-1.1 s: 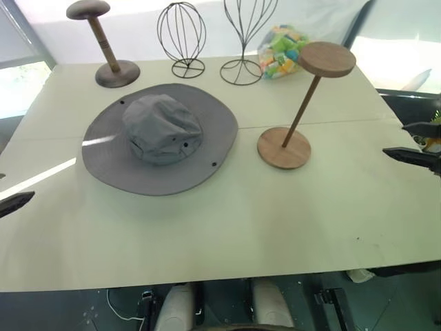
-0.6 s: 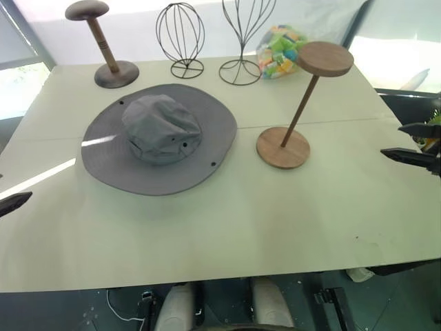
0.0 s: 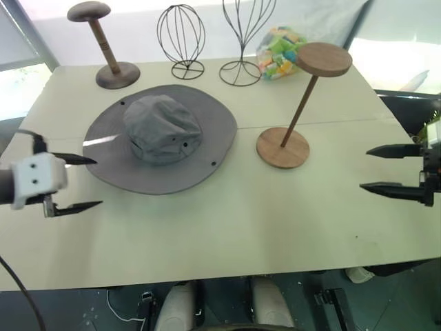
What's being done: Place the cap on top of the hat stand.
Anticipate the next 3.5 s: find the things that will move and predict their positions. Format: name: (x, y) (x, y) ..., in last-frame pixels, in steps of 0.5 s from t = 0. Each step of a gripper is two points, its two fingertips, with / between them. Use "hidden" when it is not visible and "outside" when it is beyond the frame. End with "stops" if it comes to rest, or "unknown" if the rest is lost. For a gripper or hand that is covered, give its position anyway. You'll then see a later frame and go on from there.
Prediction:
gray wide-brimmed hat: (160, 138) (171, 134) (177, 122) (192, 84) (261, 30) (299, 77) (329, 115) (325, 113)
left gripper: (97, 162)/(103, 201) (143, 157)/(142, 188) (166, 141)/(163, 162) (190, 106)/(192, 110) (251, 14)/(253, 16) (261, 81)/(260, 84) (266, 131)/(262, 138) (255, 108)/(244, 137)
right gripper: (365, 152)/(359, 185) (347, 164)/(342, 205) (353, 156)/(343, 196) (366, 134)/(352, 172) outside outside outside outside

